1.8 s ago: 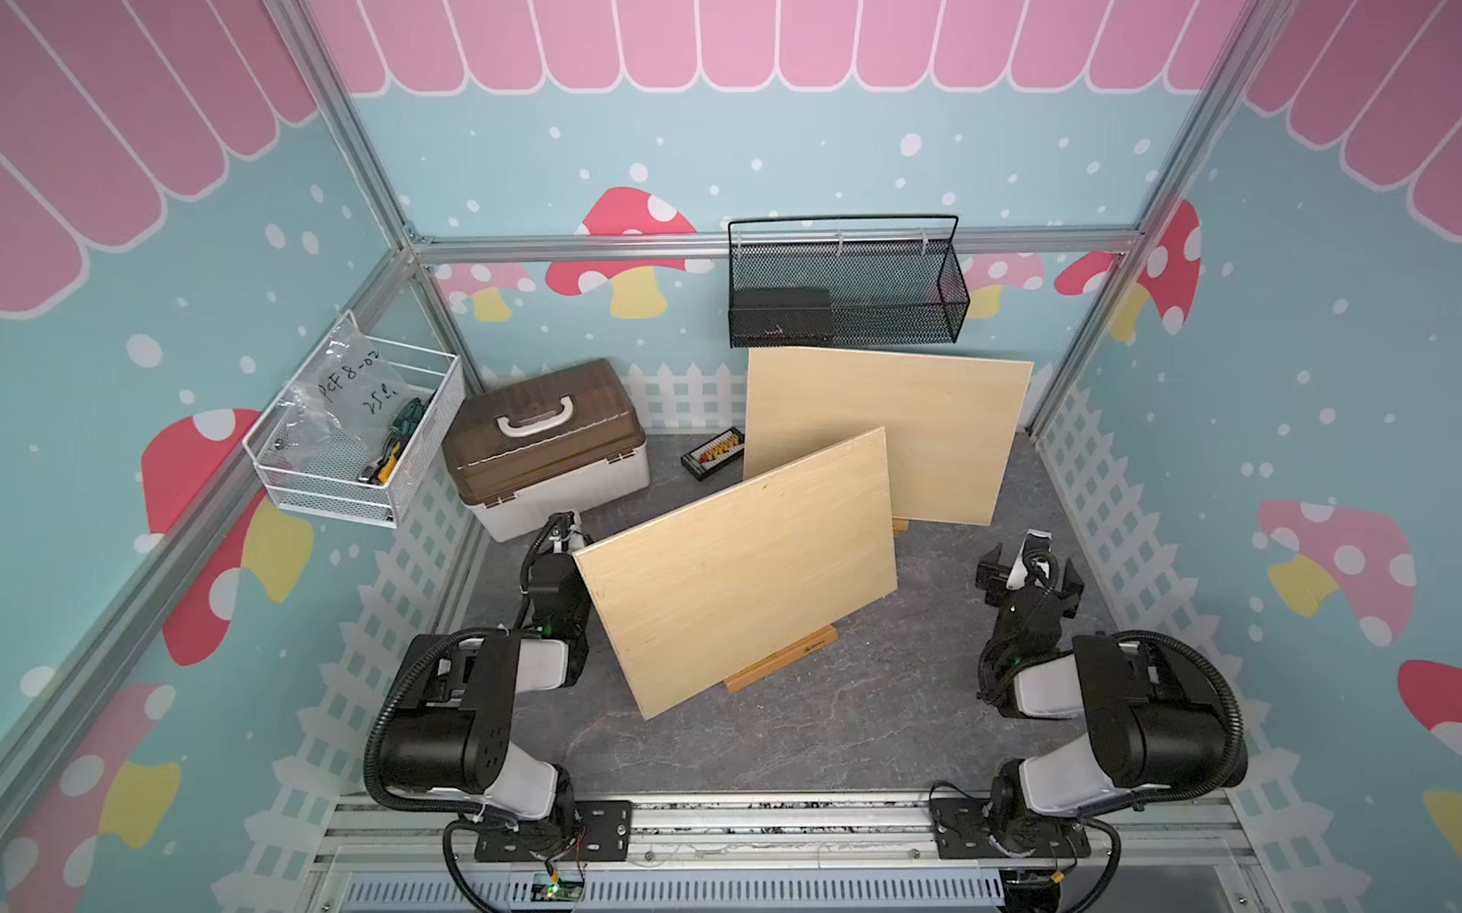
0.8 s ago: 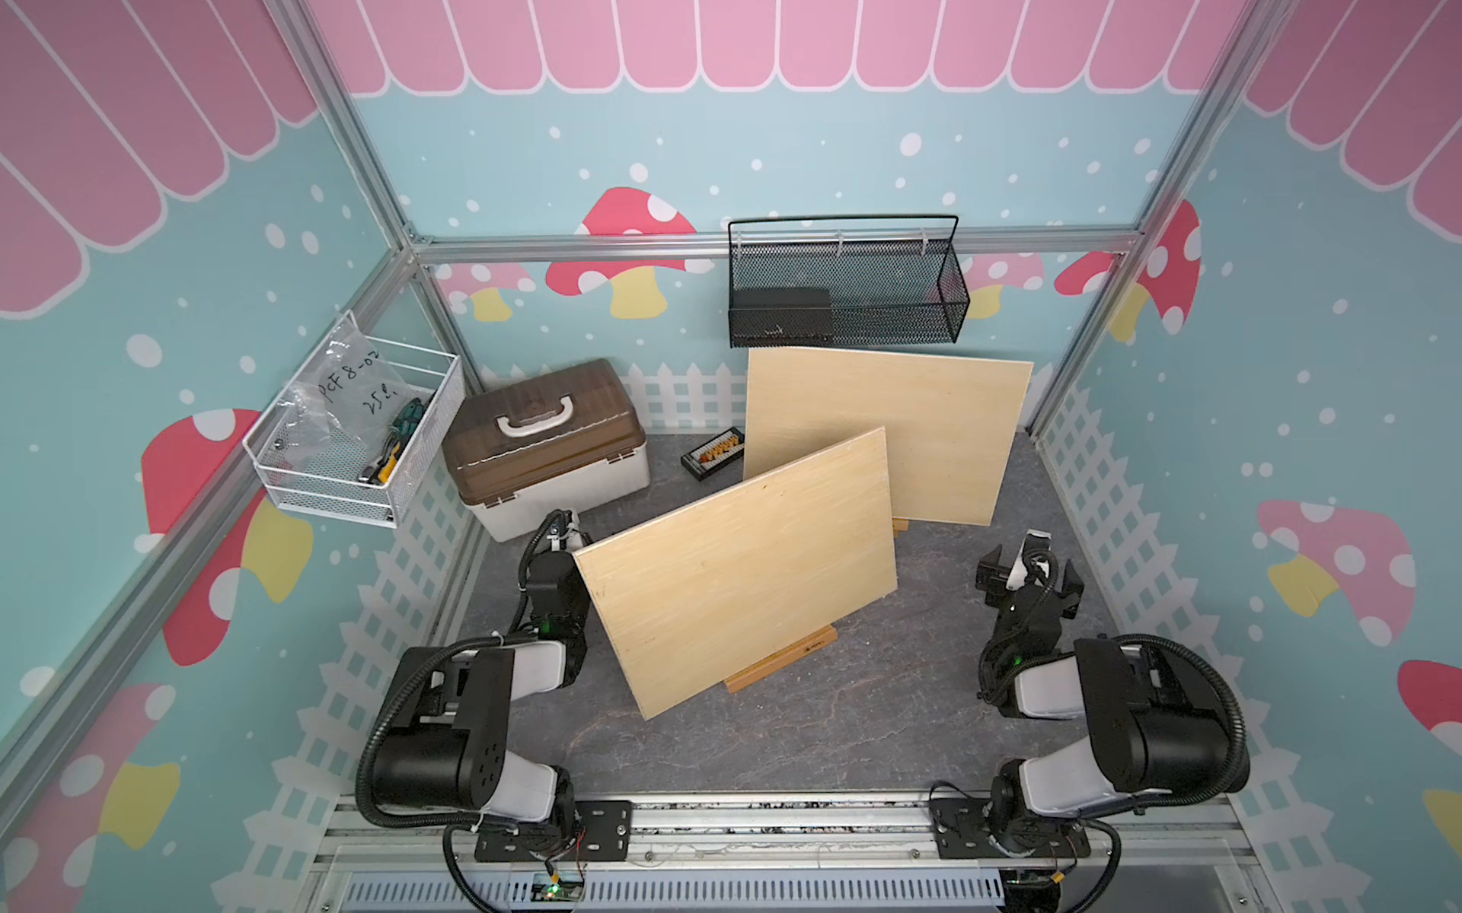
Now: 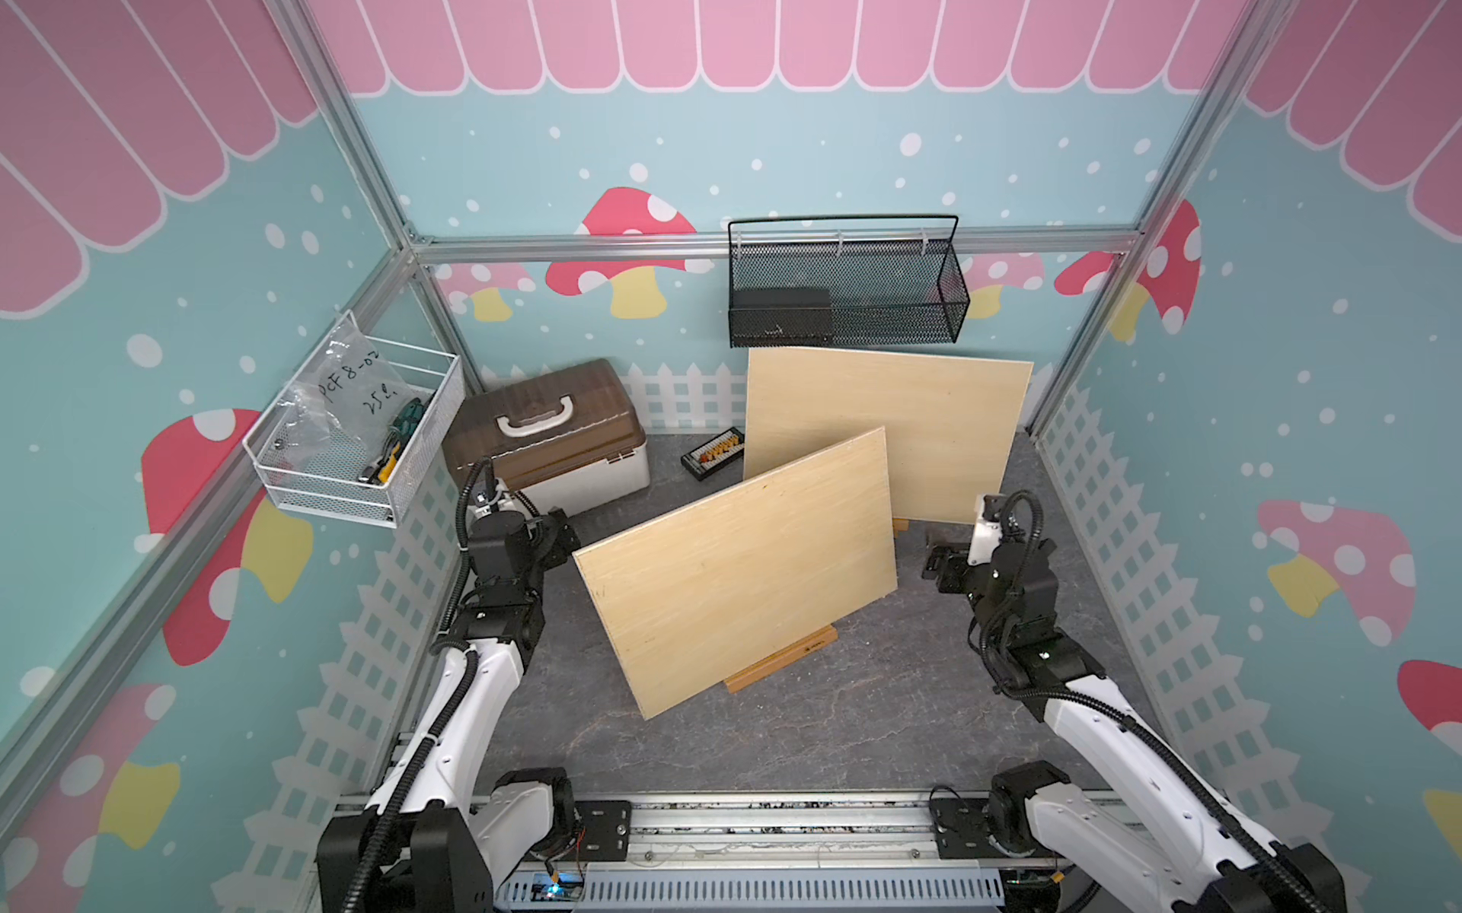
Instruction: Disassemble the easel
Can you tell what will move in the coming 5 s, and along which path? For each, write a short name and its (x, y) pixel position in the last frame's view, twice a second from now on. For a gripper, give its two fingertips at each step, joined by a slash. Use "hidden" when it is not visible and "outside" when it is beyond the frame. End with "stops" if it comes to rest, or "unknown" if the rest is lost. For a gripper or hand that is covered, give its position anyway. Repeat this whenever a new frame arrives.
light plywood board: (747, 568) (747, 568) (747, 568) (747, 566) (742, 550) (736, 525) (733, 509) stops
small wooden easel: (768, 605) (768, 605) (768, 605) (765, 603) (758, 587) (752, 563) (749, 548) stops
robot's left gripper: (496, 534)/(556, 511) (501, 563)/(559, 536) (519, 575)/(575, 549) (532, 580)/(586, 556) (532, 585)/(586, 561) (529, 591)/(584, 566) (537, 594)/(591, 571) stops
robot's right gripper: (928, 530)/(986, 532) (817, 632)/(862, 613) (765, 678)/(801, 651) (728, 684)/(760, 655) (717, 667)/(752, 640) (710, 612)/(750, 594) (725, 582)/(768, 569) (790, 586)/(830, 590) (785, 571)/(814, 582) (788, 579)/(805, 589) (797, 578)/(807, 587)

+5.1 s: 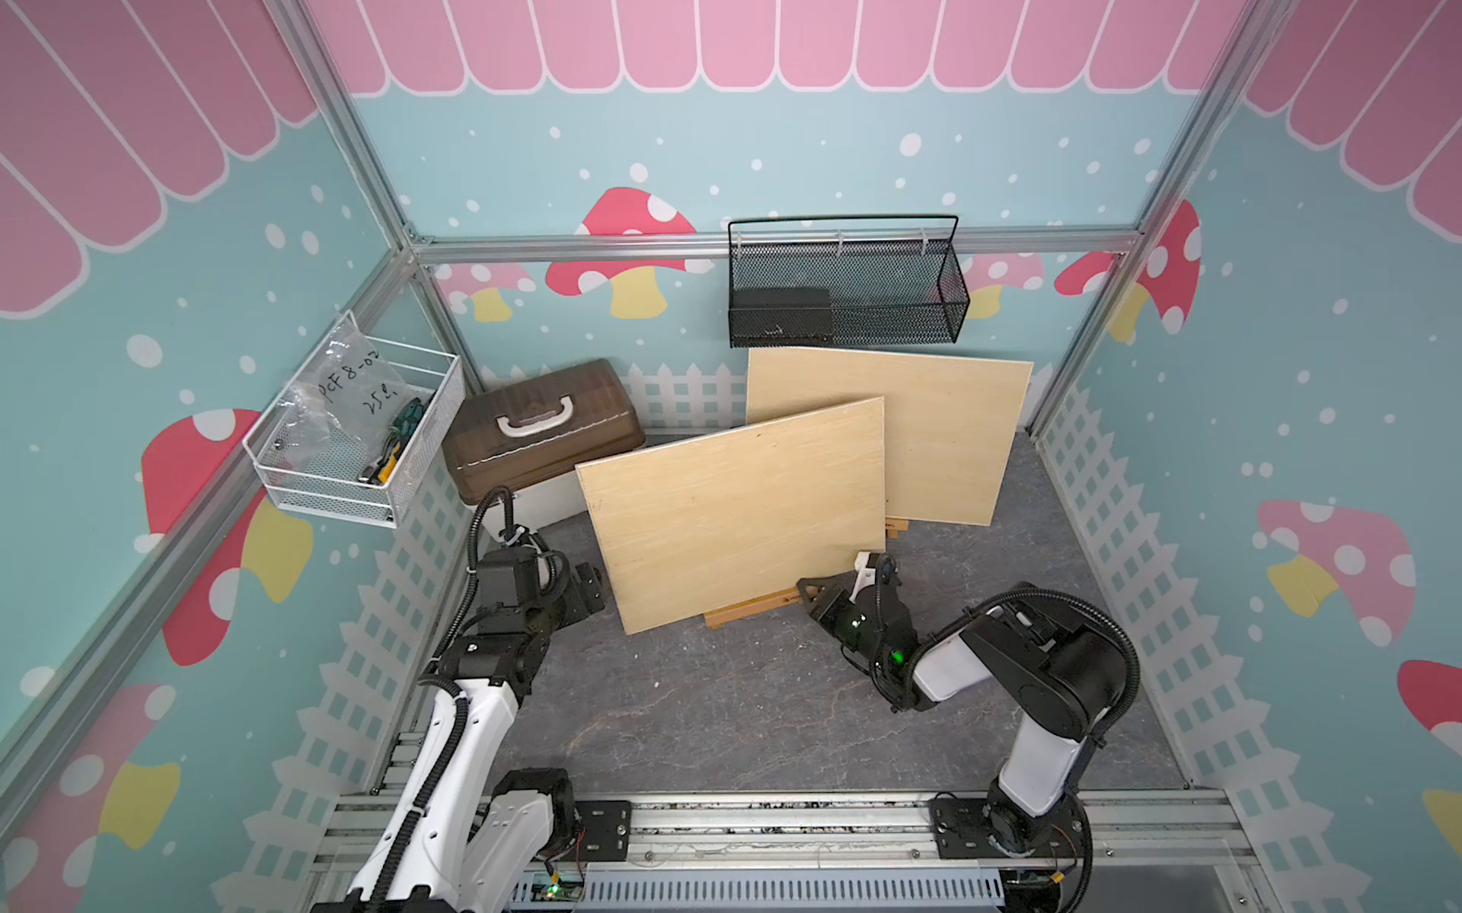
light plywood board: (740, 511) (773, 523) (800, 532) (800, 530) (792, 511) (788, 500) stops
small wooden easel: (754, 550) (780, 563) (802, 573) (802, 571) (798, 552) stops
robot's left gripper: (542, 596)/(597, 574) (557, 594)/(612, 576) (588, 593)/(640, 584) (604, 593)/(654, 588) (616, 584)/(663, 582) (621, 557)/(665, 558) (660, 532)/(683, 543) (678, 528)/(689, 534) (688, 534)/(693, 537) stops
robot's right gripper: (802, 582)/(812, 592) (852, 607)/(860, 618) (833, 597)/(857, 604) (795, 647)/(820, 642) (796, 617)/(821, 613) (789, 607)/(820, 600) (815, 594)/(861, 583) (839, 599)/(882, 587) (851, 581)/(893, 573) (876, 557)/(920, 562) (885, 546)/(919, 562)

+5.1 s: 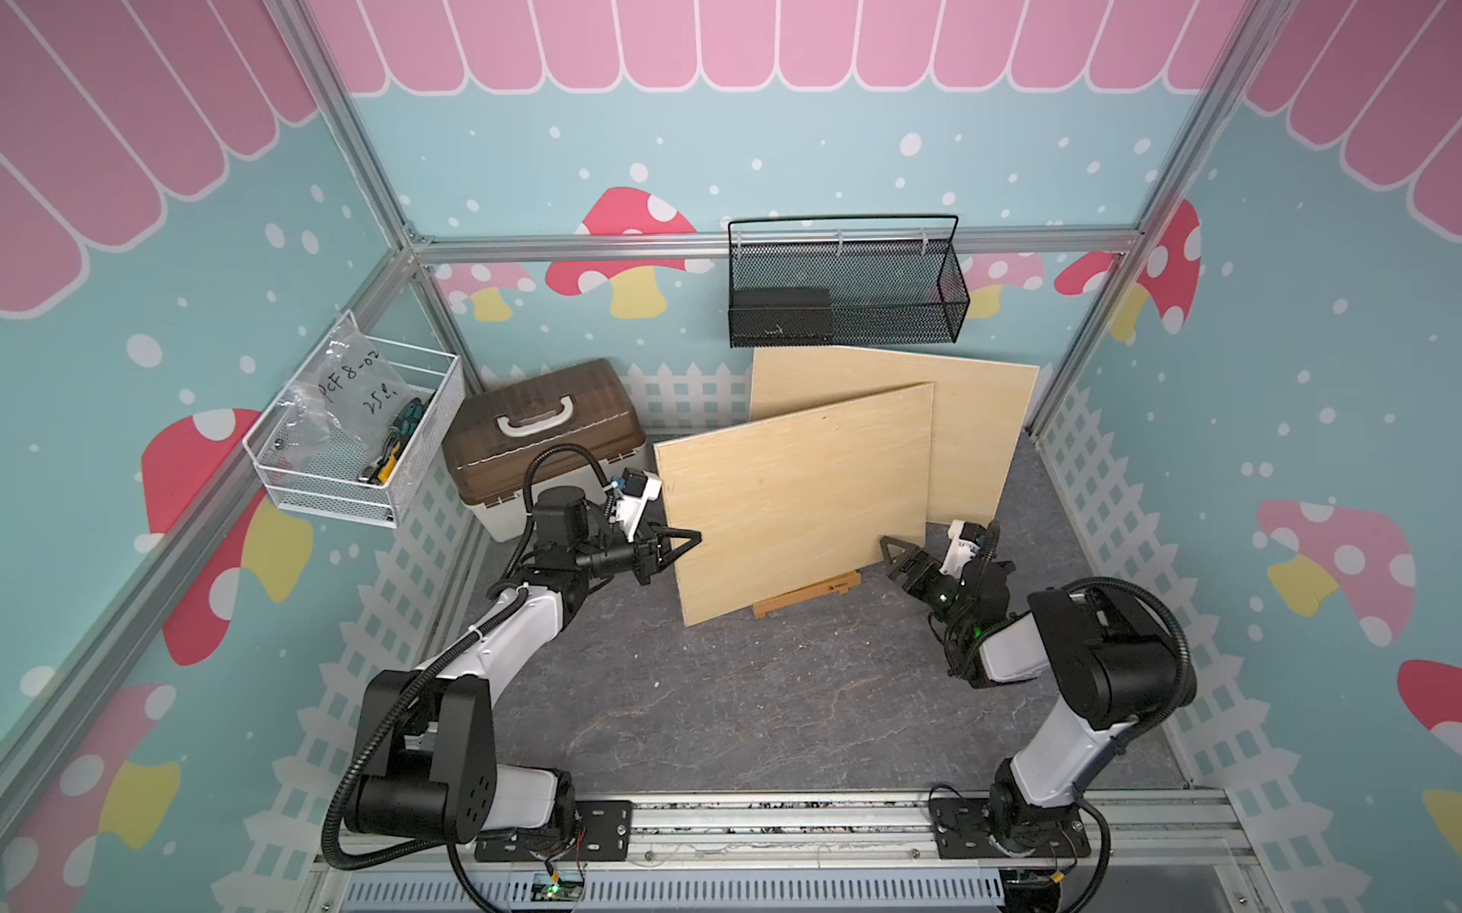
light plywood board: (797, 500) (797, 500) (795, 500) (793, 500) (793, 495) (807, 505) (818, 534) (816, 550) (811, 550) (806, 550) (817, 568)
robot's left gripper: (696, 537)/(698, 539) (696, 537)/(698, 539) (696, 537)/(698, 539) (694, 536)/(696, 538) (693, 536)/(695, 538) (704, 541)/(706, 543) (715, 579)/(717, 582) (714, 588)/(716, 590) stops
robot's right gripper: (885, 540)/(914, 558) (887, 533)/(905, 555) (887, 526)/(897, 550) (887, 522)/(896, 547) (890, 517)/(898, 543) (908, 517)/(916, 543) (909, 571)/(927, 597) (910, 539)/(945, 556) (920, 490)/(959, 499) (900, 491)/(929, 493) (902, 505)/(931, 507)

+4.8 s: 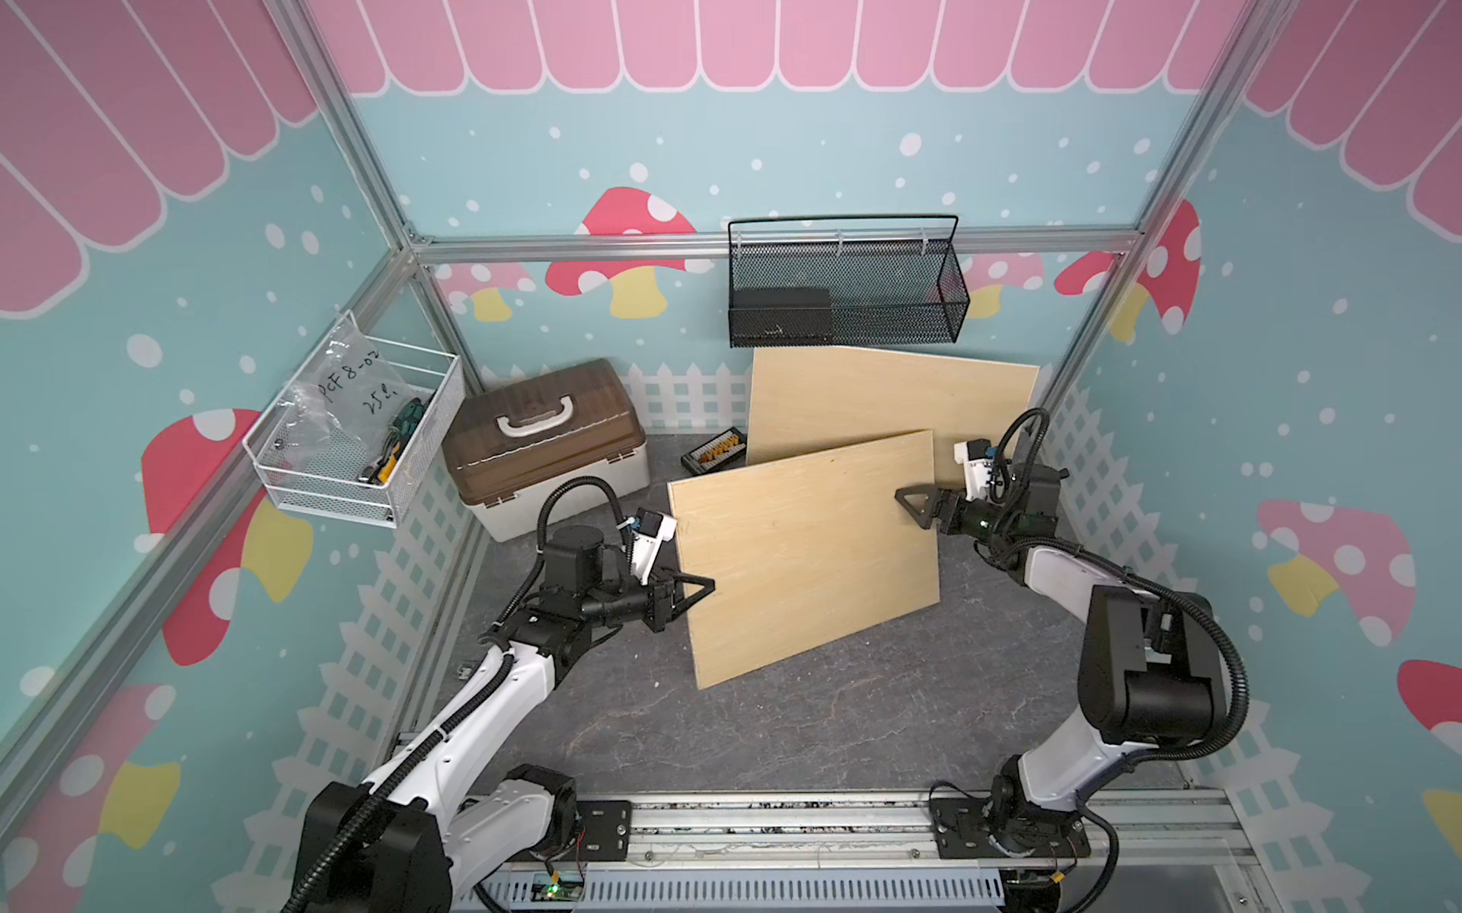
light plywood board: (806, 550) (829, 588) (842, 617) (854, 630) (878, 650) (914, 671) (950, 684) (967, 689) stops
robot's left gripper: (710, 586)/(712, 588) (718, 609)/(720, 611) (740, 642)/(743, 643) (746, 643)/(749, 643) (773, 661)/(777, 661) (803, 674)/(807, 674) (836, 685)/(841, 684) (857, 688)/(862, 687) (856, 686)/(865, 684) (842, 682)/(861, 678) (822, 675)/(858, 669)
robot's right gripper: (897, 494)/(923, 495) (916, 530)/(950, 535) (928, 567)/(966, 581) (937, 558)/(979, 573) (942, 530)/(985, 545) (891, 537)/(928, 548) (883, 548)/(917, 559) stops

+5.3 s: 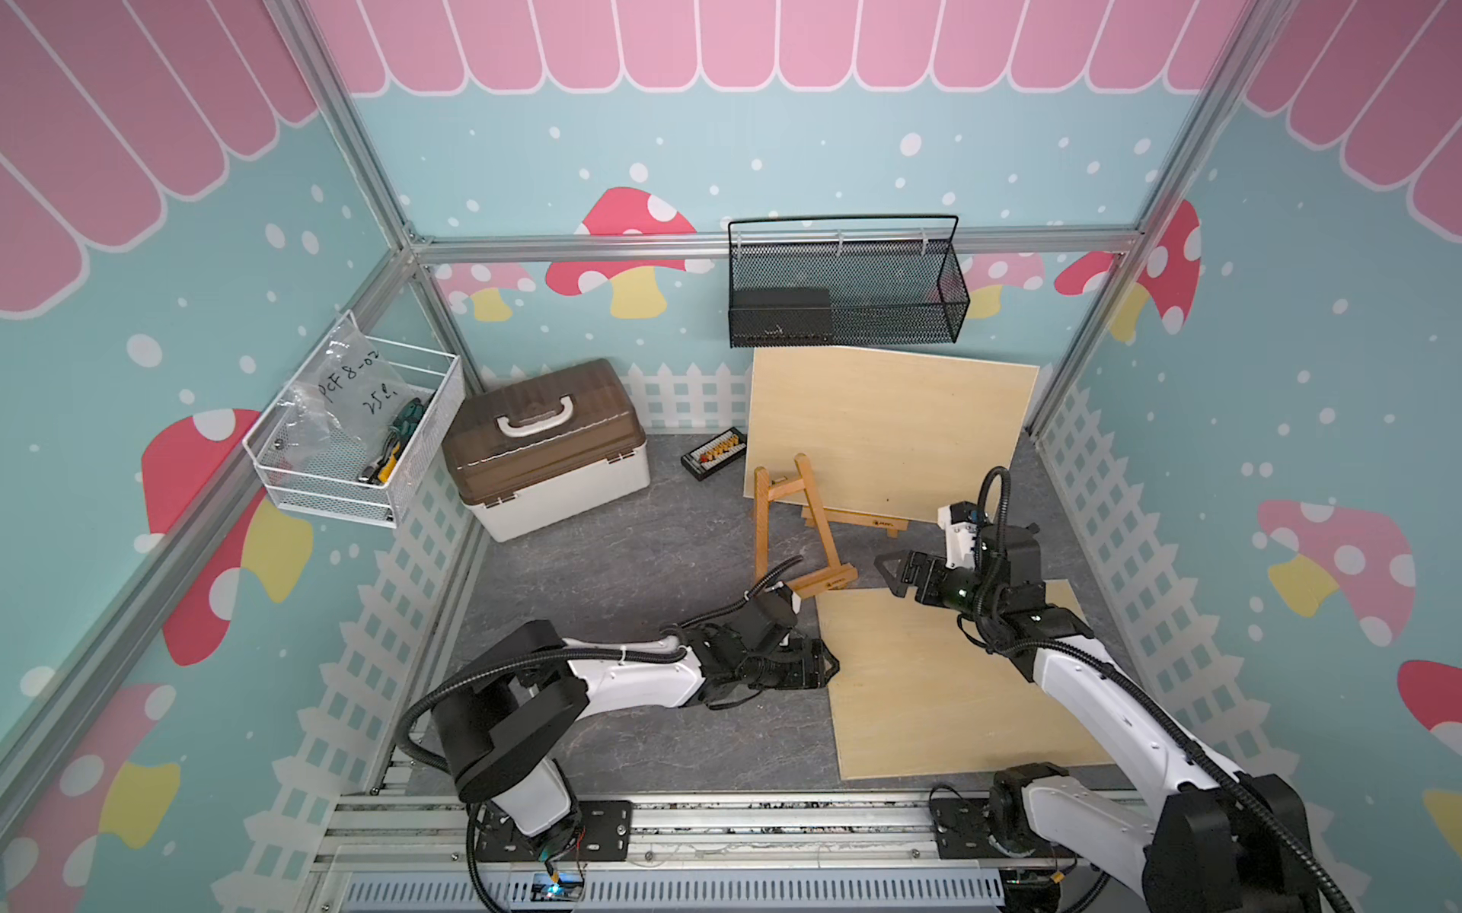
small wooden easel: (795, 539) (795, 539) (795, 539) (795, 539) (792, 539) (780, 537) (756, 541) (728, 565) (711, 555) (706, 546) (719, 588)
robot's left gripper: (797, 669)/(838, 666) (721, 625)/(763, 621) (677, 607)/(718, 598) (670, 606)/(710, 596) (669, 604)/(708, 595) (665, 599)/(705, 589) (637, 579)/(676, 562) (637, 533)/(656, 521) (646, 531)/(657, 524) (683, 544)/(691, 539) (715, 589)/(722, 584)
robot's right gripper: (876, 560)/(919, 569) (833, 578)/(881, 566) (823, 554)/(863, 538) (816, 541)/(841, 529) (807, 533)/(820, 525) (798, 529)/(808, 523) (772, 526)/(782, 519) (744, 550)/(753, 541) (723, 537)/(732, 529) (717, 530)/(727, 521) (725, 567)/(734, 560)

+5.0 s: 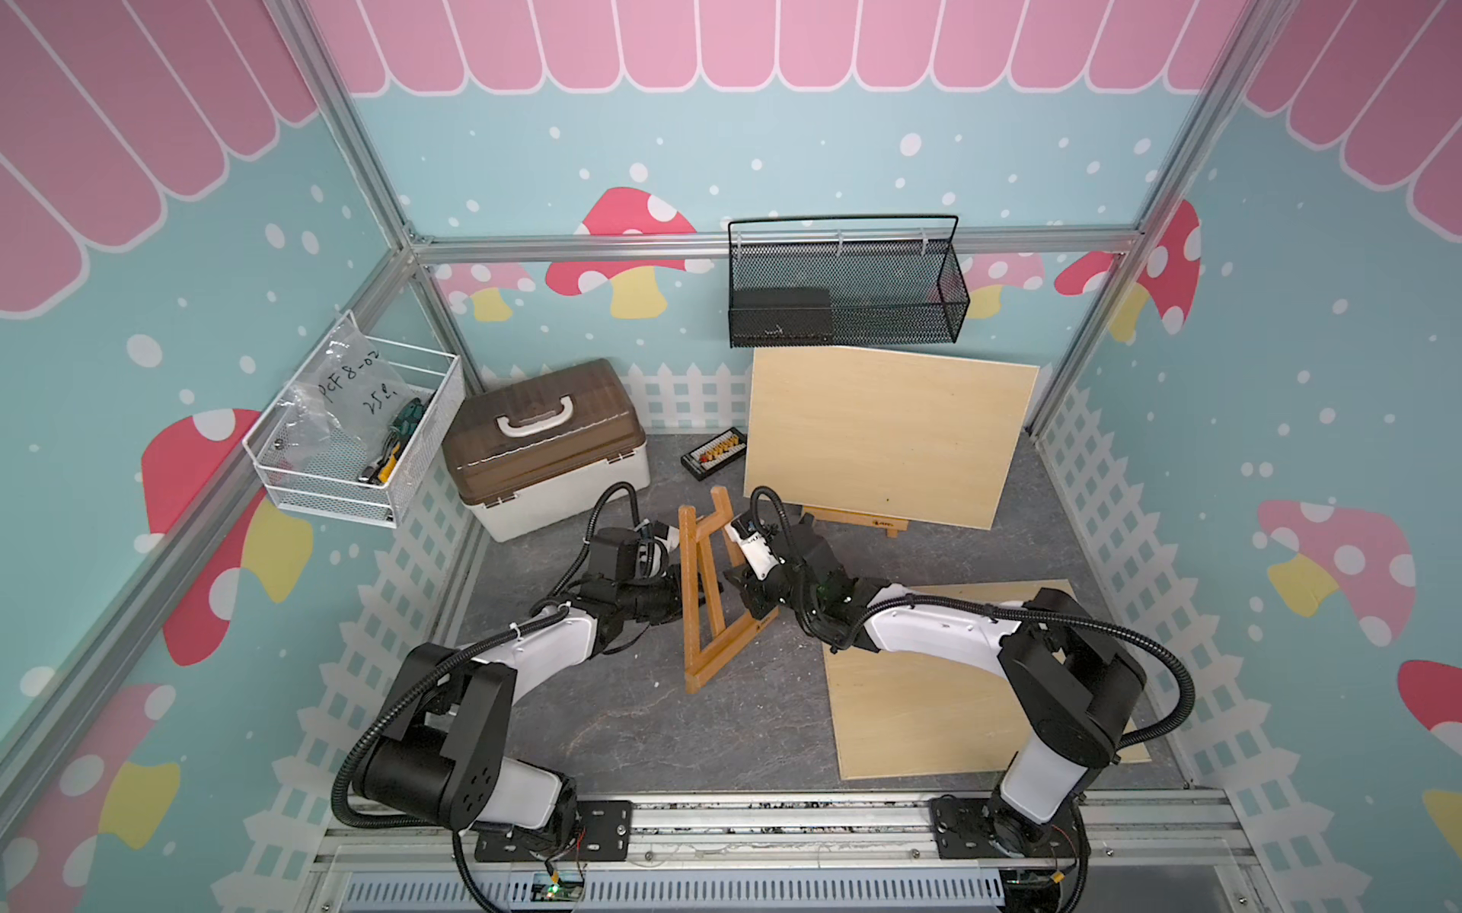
small wooden easel: (720, 591) (716, 607) (700, 601) (693, 615) (688, 618) (690, 619) (690, 619) (682, 619) (642, 622) (615, 623) (603, 623)
robot's left gripper: (716, 593)/(723, 589) (712, 632)/(720, 627) (643, 633)/(654, 627) (612, 633)/(637, 620) (626, 627)/(659, 613) (667, 608)/(702, 595) (704, 613)/(735, 605) (718, 607)/(742, 602) (702, 621)/(715, 617) (639, 622)/(650, 619) (631, 632)/(652, 627)
robot's right gripper: (726, 573)/(735, 565) (730, 591)/(740, 584) (725, 587)/(735, 581) (714, 599)/(725, 594) (706, 606)/(726, 596) (749, 572)/(782, 563) (805, 585)/(841, 581) (811, 588)/(847, 584) (810, 586)/(846, 583) (798, 581)/(833, 578) (802, 572)/(838, 570)

